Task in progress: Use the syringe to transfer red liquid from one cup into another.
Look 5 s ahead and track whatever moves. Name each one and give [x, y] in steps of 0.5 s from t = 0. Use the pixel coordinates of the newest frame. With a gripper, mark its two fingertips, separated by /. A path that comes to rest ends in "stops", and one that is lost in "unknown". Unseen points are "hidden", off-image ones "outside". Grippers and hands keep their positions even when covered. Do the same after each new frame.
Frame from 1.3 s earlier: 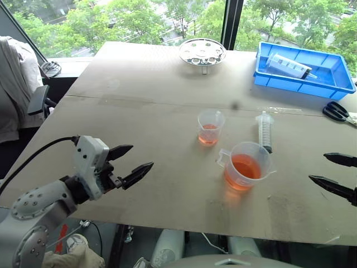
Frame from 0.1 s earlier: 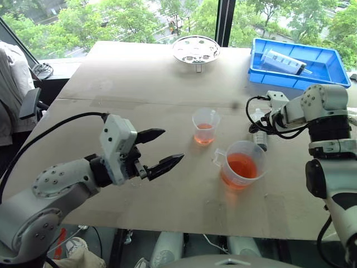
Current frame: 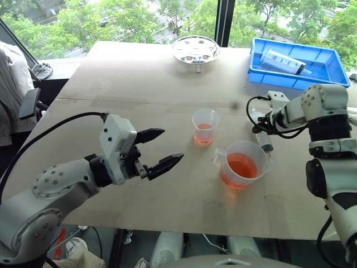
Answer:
large clear plastic syringe: [262, 131] [260, 127] [259, 124] [254, 125] [250, 130] [248, 134] [249, 135] [250, 134] [252, 131] [253, 129] [252, 126]
left gripper: [165, 130]/[184, 154] [174, 110]/[193, 134] [184, 89]/[202, 113] [196, 68]/[214, 92] [221, 73]/[237, 100] [239, 79]/[253, 109] [249, 87]/[258, 112] [261, 98]/[262, 107] [263, 95]/[263, 101] [263, 90]/[264, 97] [251, 75]/[258, 87]
right gripper: [253, 131]/[263, 124] [249, 130]/[262, 123] [246, 128]/[262, 122] [239, 132]/[257, 125] [235, 135]/[253, 128] [233, 139]/[251, 131] [234, 140]/[251, 132] [236, 138]/[253, 131] [238, 137]/[255, 130] stops

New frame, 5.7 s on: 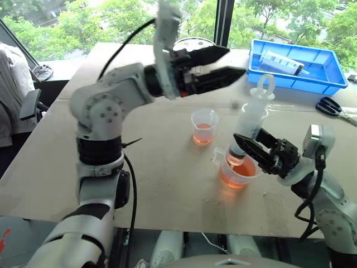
large clear plastic syringe: [250, 122] [269, 77] [204, 68] [202, 67] [200, 65] [202, 59] [206, 55] [202, 61] [202, 59] [199, 63] [201, 66]
left gripper: [230, 50]/[247, 70] [172, 58]/[191, 60] [157, 54]/[181, 65] [165, 27]/[189, 50] [168, 16]/[191, 40] [167, 12]/[191, 35] [164, 16]/[187, 40] [168, 8]/[191, 31] [161, 6]/[184, 27] [168, 1]/[191, 19] [191, 7]/[200, 22]
right gripper: [233, 133]/[251, 126] [245, 96]/[267, 88] [190, 78]/[206, 68] [191, 77]/[206, 67] [187, 75]/[203, 66] [189, 69]/[205, 60] [193, 64]/[210, 56] [190, 71]/[207, 62] [188, 69]/[206, 60] [187, 73]/[203, 64] [189, 77]/[204, 67]

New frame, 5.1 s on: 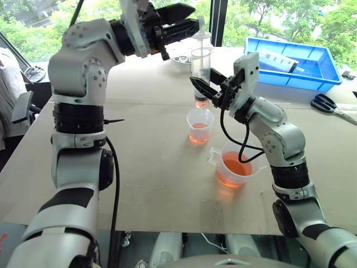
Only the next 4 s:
large clear plastic syringe: [201, 66] [197, 70] [196, 75] [196, 79] [198, 72] [201, 66] [194, 61] [153, 60] [138, 133]
left gripper: [196, 9]/[202, 23] [200, 20]/[200, 28] [196, 32]/[198, 39] [194, 42]/[196, 48] [192, 50]/[198, 59] [194, 57]/[205, 69] [192, 48]/[204, 57] [152, 46]/[160, 48] [141, 116]/[147, 122]
right gripper: [189, 77]/[205, 67] [185, 80]/[201, 70] [184, 84]/[200, 73] [185, 86]/[200, 75] [186, 79]/[202, 67] [189, 73]/[205, 61] [193, 78]/[209, 62] [211, 109]/[223, 77] [254, 152]/[257, 111]

